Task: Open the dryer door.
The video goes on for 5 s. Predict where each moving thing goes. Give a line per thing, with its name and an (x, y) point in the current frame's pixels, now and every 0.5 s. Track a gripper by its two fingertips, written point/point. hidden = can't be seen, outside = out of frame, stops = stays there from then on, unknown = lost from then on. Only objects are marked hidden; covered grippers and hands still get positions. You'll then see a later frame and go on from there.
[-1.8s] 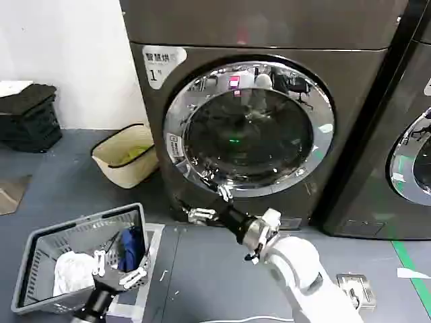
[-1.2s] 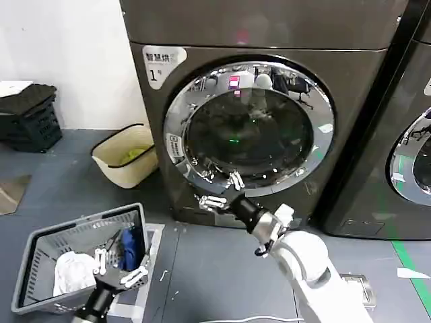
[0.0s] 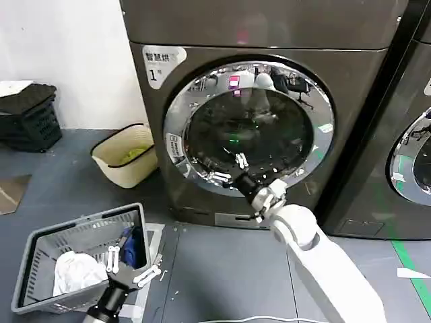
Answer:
round chrome-rimmed dryer door: (249, 129) (249, 129) (250, 129) (250, 129) (250, 129) (248, 131) (247, 134) (247, 139) (247, 146) (249, 155) (255, 165)
left gripper: (133, 227)/(164, 245) (134, 226)/(165, 244) (135, 225)/(166, 243) (135, 225)/(166, 243) (133, 225)/(165, 242) (131, 226)/(162, 242) (114, 220)/(146, 233) (90, 208)/(124, 220) (80, 199)/(115, 211) (77, 191)/(112, 203) (91, 180)/(123, 195)
right gripper: (197, 163)/(223, 147) (194, 155)/(218, 141) (184, 151)/(207, 137) (176, 152)/(199, 138) (168, 155)/(191, 139) (160, 160)/(185, 145) (157, 169)/(180, 152) (159, 183)/(178, 161) (172, 203)/(185, 175) (188, 227)/(193, 191) (208, 250)/(209, 205)

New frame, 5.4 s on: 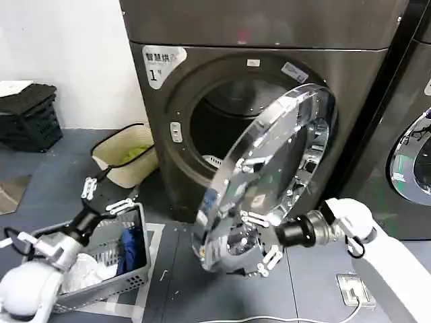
round chrome-rimmed dryer door: (264, 178) (267, 180) (270, 182) (279, 188) (306, 203) (344, 207) (382, 208) (413, 205) (409, 194) (407, 192) (407, 192)
left gripper: (112, 167)/(141, 184) (150, 165)/(177, 185) (189, 164)/(213, 186) (226, 172)/(247, 206) (262, 176)/(287, 214) (295, 177)/(319, 213) (329, 177)/(350, 211) (353, 176)/(372, 209) (350, 176)/(368, 210) (353, 186)/(368, 221) (276, 188)/(295, 220)
right gripper: (226, 273)/(226, 215) (267, 261)/(269, 214) (308, 250)/(312, 213) (391, 244)/(409, 213) outside outside outside outside outside outside outside

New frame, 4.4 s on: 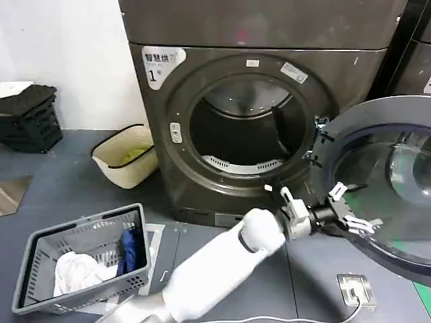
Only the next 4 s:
left gripper: (368, 186)/(383, 221) (291, 188)/(309, 220) (215, 193)/(235, 217) (142, 207)/(158, 206) (111, 225)/(128, 217) (102, 229)/(117, 221) (91, 233)/(108, 221) (78, 243)/(98, 227) (70, 248)/(92, 230)

